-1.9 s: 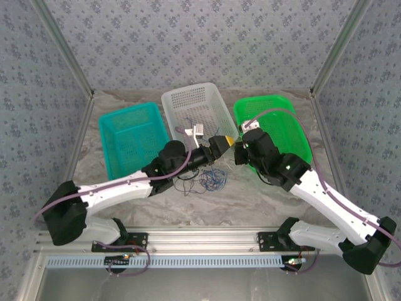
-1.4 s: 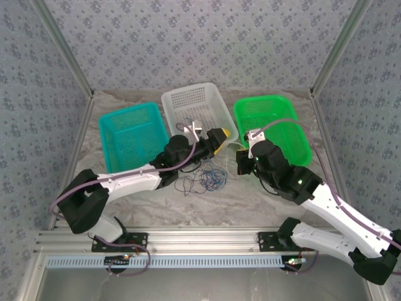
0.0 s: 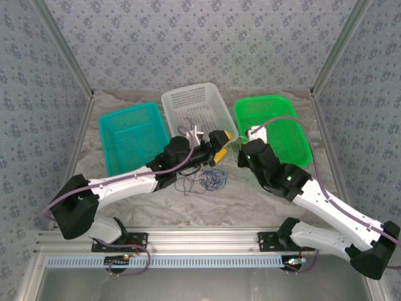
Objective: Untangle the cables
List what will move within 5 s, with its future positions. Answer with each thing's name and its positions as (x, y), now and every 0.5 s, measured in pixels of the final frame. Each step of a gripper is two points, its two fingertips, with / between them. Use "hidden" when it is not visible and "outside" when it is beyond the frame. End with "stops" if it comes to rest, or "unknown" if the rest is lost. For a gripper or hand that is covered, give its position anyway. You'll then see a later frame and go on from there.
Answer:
white cable: (235, 150) (237, 151) (239, 152) (244, 148) (244, 138) (242, 132) (244, 134) (245, 130) (245, 131) (243, 132) (252, 126)
robot's left gripper: (226, 150)/(232, 137) (230, 144)/(236, 130) (234, 133)/(236, 126) (245, 111)/(246, 111) (244, 113)/(244, 113) (249, 118)/(249, 118) (249, 118)/(249, 118) (253, 112)/(253, 112) (255, 110)/(255, 110) (254, 109)/(254, 109) (258, 101)/(258, 101)
robot's right gripper: (246, 144)/(246, 144) (240, 152)/(240, 152) (240, 163)/(241, 163) (249, 172)/(249, 172) (257, 173)/(259, 173) (254, 165)/(267, 166) (257, 163)/(275, 164) (244, 156)/(265, 151) (246, 142)/(258, 138) (254, 138)/(255, 137) (267, 130)/(268, 130)

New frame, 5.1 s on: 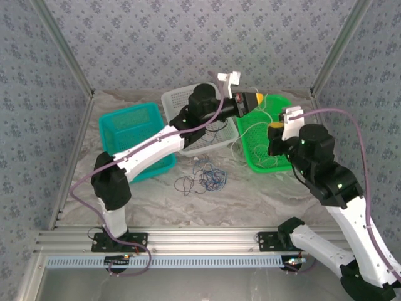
white cable: (254, 124) (259, 115) (269, 114) (266, 108) (275, 114) (273, 126) (269, 141) (266, 149) stops
robot's left gripper: (261, 97)/(261, 97) (270, 84)/(270, 84) (274, 75)/(277, 76) (264, 88)/(283, 92) (238, 120)/(258, 126) (214, 126)/(234, 133) (196, 149)/(216, 155) (184, 160)/(205, 164) (180, 161)/(200, 162) stops
robot's right gripper: (271, 125)/(271, 125) (277, 116)/(278, 116) (287, 104)/(288, 104) (292, 95)/(293, 94) (293, 103)/(294, 103) (286, 117)/(287, 117) (268, 136)/(285, 140) (240, 153)/(258, 152) (225, 178)/(234, 178) (221, 181)/(229, 181) (225, 179)/(225, 179)

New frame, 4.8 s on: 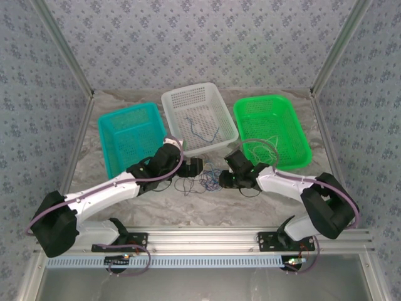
white cable: (212, 176) (218, 172) (222, 170) (223, 169) (225, 168) (222, 164) (220, 163) (225, 157) (235, 148) (243, 143) (256, 139)
robot's left gripper: (179, 161)/(200, 162) (179, 161)/(200, 162) (190, 161)/(209, 167) (197, 151)/(215, 162) (205, 148)/(221, 161) (210, 150)/(225, 165) (218, 151)/(231, 164) (224, 158)/(234, 168) (224, 165)/(227, 168) (224, 171)/(224, 172) (217, 164)/(227, 173)
robot's right gripper: (222, 181)/(227, 181) (231, 175)/(231, 175) (235, 167)/(235, 167) (233, 167)/(233, 167) (230, 167)/(231, 167) (230, 162)/(230, 162) (226, 163)/(226, 163) (229, 158)/(230, 158) (243, 145)/(243, 146) (252, 140)/(252, 141) (261, 143)/(261, 144)

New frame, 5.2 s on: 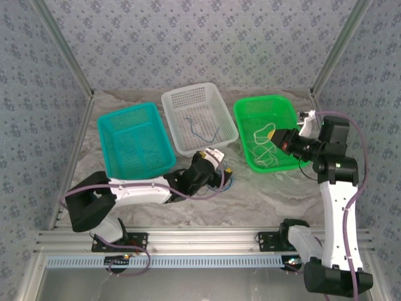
black cable: (216, 179) (216, 179) (216, 179) (216, 179) (216, 179) (216, 179) (216, 179) (216, 179) (217, 173) (216, 169) (217, 169)
robot's left gripper: (208, 156)/(228, 169) (197, 156)/(218, 166) (188, 161)/(210, 170) (165, 157)/(188, 159) (160, 162)/(182, 162) (162, 163)/(184, 165) (162, 163)/(184, 164) (161, 162)/(183, 163) (164, 164)/(186, 166) (182, 159)/(201, 166) (205, 155)/(219, 164)
robot's right gripper: (269, 135)/(269, 136) (277, 121)/(277, 122) (269, 136)/(282, 145) (250, 140)/(265, 143) (227, 174)/(239, 174) (217, 177)/(228, 180) (213, 174)/(223, 177) (220, 173)/(221, 173) (221, 161)/(222, 161) (223, 163)/(223, 162) (221, 165)/(221, 165)

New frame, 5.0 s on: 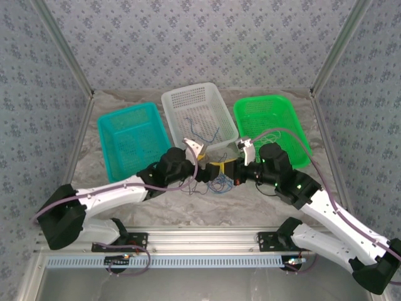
black cable: (217, 169) (216, 169) (211, 167) (210, 165) (209, 164) (209, 161) (211, 153) (199, 141) (178, 124) (154, 137) (135, 129)
robot's left gripper: (205, 155)/(220, 164) (218, 156)/(224, 159) (215, 149)/(215, 149) (214, 146)/(214, 147) (214, 144)/(214, 144) (213, 140)/(213, 140) (207, 129)/(208, 129) (193, 116)/(193, 116) (176, 99)/(176, 99) (138, 87)/(138, 87) (118, 95)/(118, 95)
robot's right gripper: (221, 165)/(221, 165) (220, 165)/(221, 165) (227, 168)/(242, 164) (222, 178)/(240, 174) (216, 174)/(236, 172) (213, 175)/(226, 174) (218, 181)/(228, 181) (218, 183)/(231, 183) stops

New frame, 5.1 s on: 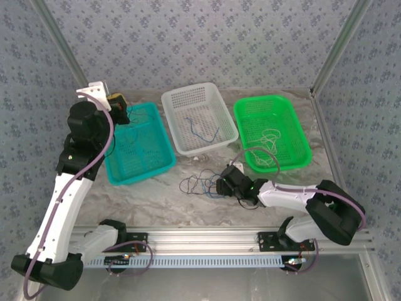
black cable: (132, 125) (138, 145) (137, 150) (136, 154) (135, 157) stops
robot's left gripper: (119, 96)/(120, 96) (118, 122)/(118, 122) (111, 143)/(128, 132) (126, 152)/(147, 144) (137, 151)/(160, 148) (136, 150)/(160, 147) (136, 151)/(159, 148) (164, 163)/(179, 164) (190, 186)/(203, 188) (201, 185)/(211, 186) (206, 182)/(206, 182)
robot's right gripper: (220, 184)/(233, 184) (222, 185)/(233, 185) (224, 181)/(232, 181) (234, 177)/(245, 178) (236, 184)/(246, 186) (234, 181)/(243, 183) (233, 182)/(244, 184) (233, 180)/(246, 183) (237, 176)/(250, 180) (240, 178)/(253, 181) (245, 177)/(259, 181)

